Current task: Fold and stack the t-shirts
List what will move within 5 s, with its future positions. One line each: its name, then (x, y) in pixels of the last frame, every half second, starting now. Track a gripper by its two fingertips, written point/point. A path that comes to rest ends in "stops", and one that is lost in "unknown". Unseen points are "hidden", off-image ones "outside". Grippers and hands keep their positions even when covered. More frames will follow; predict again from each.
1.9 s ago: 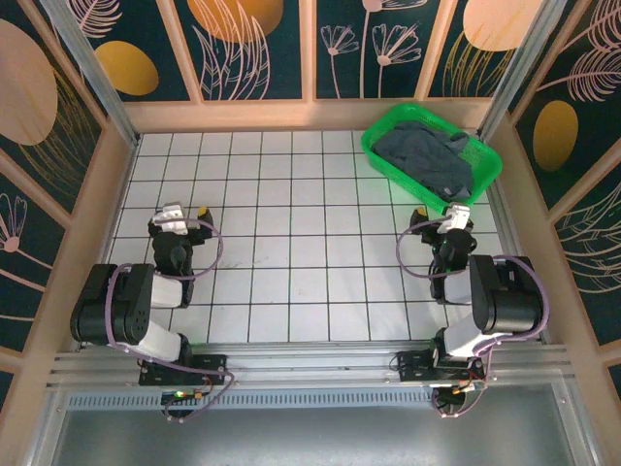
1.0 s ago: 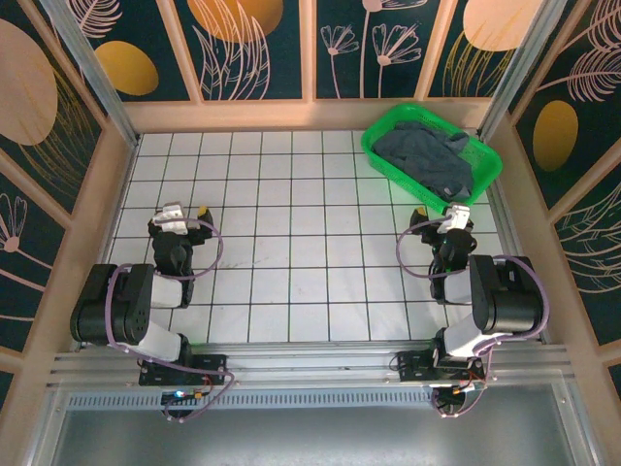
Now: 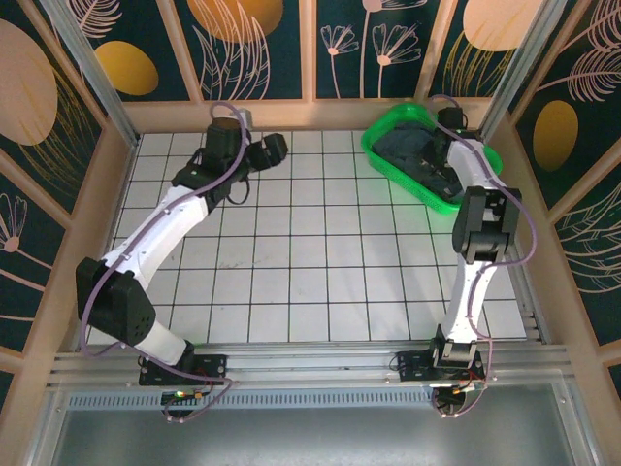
dark grey t-shirt: (425, 158) (425, 158) (440, 128) (399, 134) (326, 202) (299, 239) (299, 239) (299, 239) (297, 237) (304, 186) (301, 152)
green plastic basket: (431, 157) (431, 157) (431, 157) (431, 157) (431, 157) (433, 157) (442, 155) stops
robot's left gripper: (253, 150)/(279, 142) (279, 160)/(296, 156) (265, 149)/(282, 144) (241, 147)/(259, 140) (204, 152)/(226, 141) (242, 197)/(262, 190) (260, 223)/(283, 218) (277, 214)/(277, 214) (265, 180)/(266, 180) (229, 133)/(229, 133) (178, 73)/(179, 73)
robot's right gripper: (427, 161)/(449, 175) (426, 181)/(433, 185) (457, 107)/(458, 108) (440, 11)/(441, 12) (255, 149)/(278, 149) (344, 156)/(355, 163) (371, 154)/(380, 163) (359, 204)/(375, 214) (363, 241)/(372, 248) (374, 161)/(375, 162) (406, 94)/(406, 94)

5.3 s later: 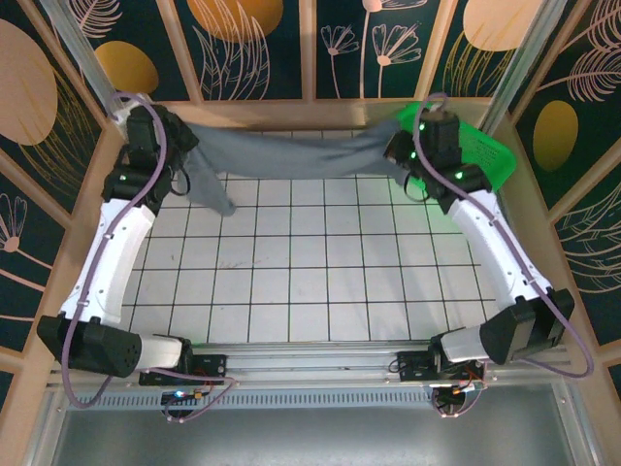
dark grey t-shirt: (289, 159) (279, 186) (282, 188) (283, 198) (282, 206) stops
robot's left gripper: (175, 127)/(176, 126) (181, 167)/(182, 167) (172, 174)/(173, 174) (172, 161)/(173, 160) (165, 179)/(188, 161) (194, 215)/(210, 201) (197, 214)/(212, 201) (196, 214)/(210, 201) (195, 213)/(210, 200) (193, 206)/(209, 193) (192, 205)/(209, 192)
robot's right gripper: (395, 141)/(396, 142) (378, 144)/(378, 145) (394, 151)/(394, 151) (384, 120)/(384, 120) (370, 171)/(385, 178) (373, 247)/(383, 251) (372, 240)/(373, 240) (369, 214)/(370, 215) (373, 223)/(373, 223) (368, 206)/(380, 211) (362, 239)/(377, 242)

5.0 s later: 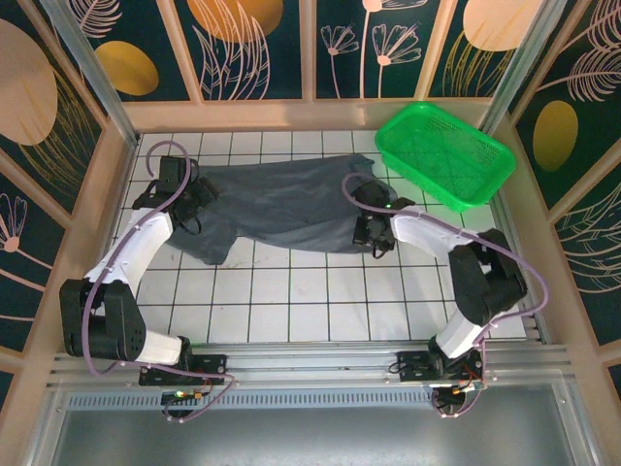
dark grey t-shirt: (279, 208) (279, 208) (317, 219) (330, 226) (330, 227) (326, 213) (321, 196) (294, 150) (288, 147) (280, 172) (258, 162)
robot's left gripper: (192, 205)/(209, 192) (193, 197)/(209, 183) (187, 199)/(203, 186) (209, 239)/(222, 230) (227, 263)/(240, 254) (230, 266)/(234, 263) (235, 147)/(236, 146) (175, 80)/(175, 80) (86, 35)/(86, 34) (121, 60)/(121, 59) (95, 121)/(95, 120)
robot's right gripper: (362, 239)/(377, 242) (363, 244)/(368, 244) (419, 243)/(420, 243) (430, 251)/(431, 251) (426, 251)/(426, 251) (421, 251)/(422, 251) (414, 176)/(414, 177) (449, 92)/(449, 92) (479, 62)/(479, 62) (449, 70)/(449, 70) (458, 122)/(458, 122)

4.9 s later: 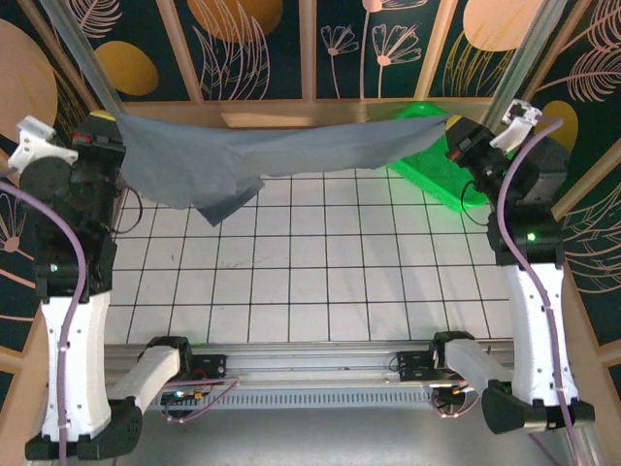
dark grey t-shirt: (257, 158) (262, 177) (263, 206) (265, 230) (270, 232) (283, 234) (283, 234) (283, 234) (283, 234) (282, 233) (280, 229)
robot's left gripper: (100, 114)/(100, 113) (56, 79)/(56, 79) (155, 122)/(168, 100) (172, 182)/(183, 167) (181, 206)/(191, 190) (183, 211)/(193, 195) (182, 219)/(193, 204) (186, 216)/(191, 209) (185, 204)/(188, 200) (187, 195)/(187, 194) (180, 112)/(180, 112)
robot's right gripper: (454, 118)/(454, 118) (459, 90)/(459, 90) (370, 102)/(383, 111) (346, 190)/(357, 195) (368, 250)/(379, 256) (385, 244)/(395, 251) stops

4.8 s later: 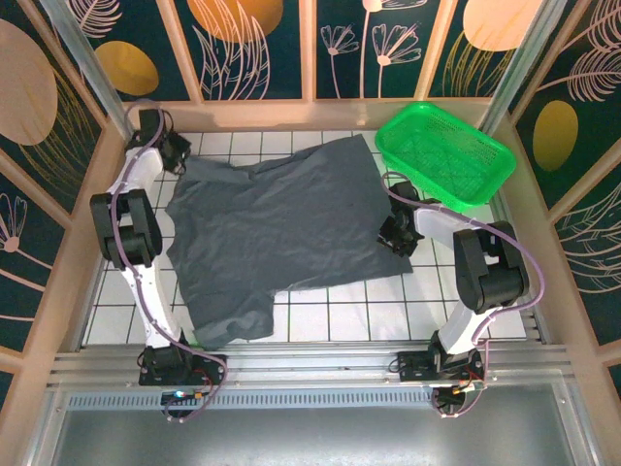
dark grey t-shirt: (281, 231) (278, 226) (278, 226) (278, 223) (275, 201) (275, 201) (275, 201) (274, 203) stops
robot's left gripper: (184, 155)/(184, 154) (187, 115)/(191, 101) (197, 157)/(202, 145) (206, 217)/(213, 206) (202, 185)/(212, 172) (175, 221)/(189, 204) (183, 279)/(196, 263) (189, 311)/(203, 294) (197, 318)/(200, 313) (201, 280)/(202, 279) (202, 279)/(202, 279)
robot's right gripper: (385, 243)/(393, 249) (379, 239)/(392, 247) (374, 221)/(388, 227) (359, 217)/(371, 221) (359, 191)/(371, 197) (362, 181)/(378, 188) (374, 235)/(389, 243) (381, 237)/(395, 245) (381, 238)/(395, 246) (389, 245)/(400, 253) (390, 254)/(396, 258)

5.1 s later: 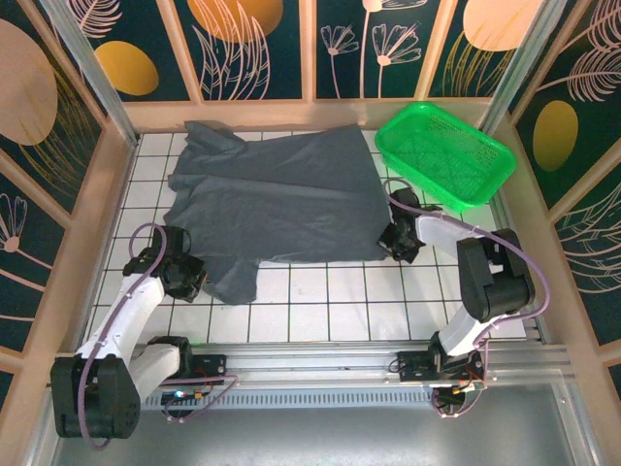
dark grey t-shirt: (273, 206) (271, 208) (268, 216) (269, 214) (270, 201) (271, 193) stops
robot's left gripper: (202, 279)/(202, 279) (196, 292)/(197, 292) (180, 310)/(180, 309) (188, 272)/(188, 272) (188, 216)/(189, 215) (177, 197)/(177, 197) (174, 191)/(175, 191) (175, 193)/(175, 192) (167, 190)/(182, 173) (180, 233)/(183, 230) (183, 242)/(185, 238)
robot's right gripper: (390, 253)/(391, 253) (387, 258)/(388, 258) (393, 266)/(394, 266) (388, 255)/(388, 255) (379, 221)/(379, 222) (381, 209)/(382, 210) (381, 206)/(382, 207) (380, 199)/(380, 200) (376, 189)/(390, 199) (371, 213)/(374, 214) (372, 221)/(375, 223)

